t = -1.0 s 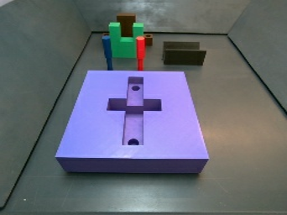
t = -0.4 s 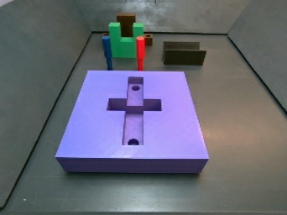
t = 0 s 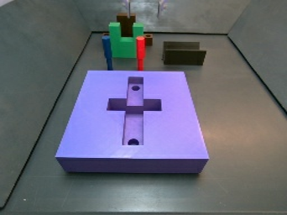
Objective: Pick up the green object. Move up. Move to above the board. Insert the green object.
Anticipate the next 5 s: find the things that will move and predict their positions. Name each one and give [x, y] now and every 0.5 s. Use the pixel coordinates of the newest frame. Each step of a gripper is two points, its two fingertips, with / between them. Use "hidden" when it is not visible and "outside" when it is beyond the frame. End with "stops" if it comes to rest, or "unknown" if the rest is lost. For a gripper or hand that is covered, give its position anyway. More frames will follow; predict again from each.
green U-shaped block: [126, 40] [126, 40] [126, 40] [126, 40] [128, 39] [129, 39] [130, 37] [130, 35] [130, 18] [127, 0] hidden
gripper: [158, 17]/[130, 16] [157, 26]/[130, 24] [156, 33]/[129, 31] [155, 39]/[128, 37] [149, 39]/[133, 38] [147, 38]/[135, 37] [146, 38]/[135, 37] [147, 39]/[135, 37] [148, 22]/[136, 21] outside outside

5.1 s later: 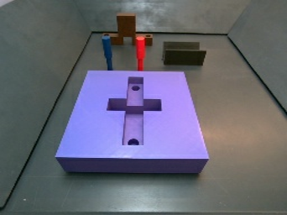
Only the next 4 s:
green U-shaped block: hidden hidden hidden hidden [125, 53] [130, 64] [138, 80] [136, 86] [133, 92]
gripper: outside outside outside outside [159, 37]/[134, 38] [168, 63]/[145, 65] [170, 77]/[148, 78] [162, 82]/[141, 83] [161, 87]/[141, 88]

